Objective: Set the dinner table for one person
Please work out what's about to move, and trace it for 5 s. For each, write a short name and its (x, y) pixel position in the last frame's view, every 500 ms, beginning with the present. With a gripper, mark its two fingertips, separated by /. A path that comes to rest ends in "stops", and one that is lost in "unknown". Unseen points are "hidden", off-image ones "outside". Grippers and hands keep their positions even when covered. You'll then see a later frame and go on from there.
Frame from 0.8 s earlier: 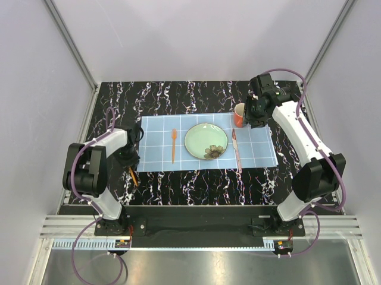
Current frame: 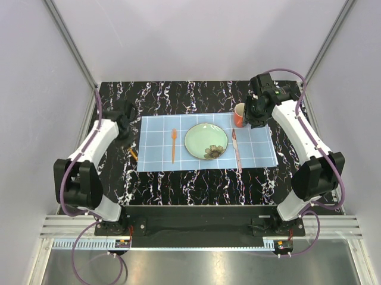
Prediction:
orange spoon: (127, 145) (183, 134) (217, 138) (219, 142) (208, 132) (206, 124) (203, 120) (200, 119) (204, 120) (222, 125) (239, 137)
robot's left gripper: (128, 147)/(128, 147) (184, 137)/(184, 137) (218, 141)/(218, 141) (215, 148)/(215, 148) (209, 136)/(209, 136) (206, 127)/(206, 127) (206, 123)/(206, 123) (201, 124)/(201, 124) (197, 124)/(200, 123) (168, 129)/(175, 126) (158, 130)/(165, 127)
robot's right gripper: (243, 125)/(251, 127) (243, 126)/(251, 127) (249, 128)/(257, 130) (243, 140)/(252, 143) (223, 137)/(231, 140) (207, 134)/(214, 137) (198, 138)/(205, 140) (196, 135)/(200, 136) (197, 134)/(197, 134) (215, 139)/(215, 139) (238, 154)/(238, 154)

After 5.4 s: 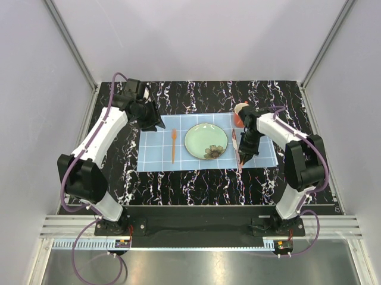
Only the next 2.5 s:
robot's right gripper: (242, 163)/(242, 163) (247, 167)/(247, 167) (245, 162)/(245, 162) (245, 162)/(245, 162) (246, 163)/(248, 163) (257, 154)/(257, 154)

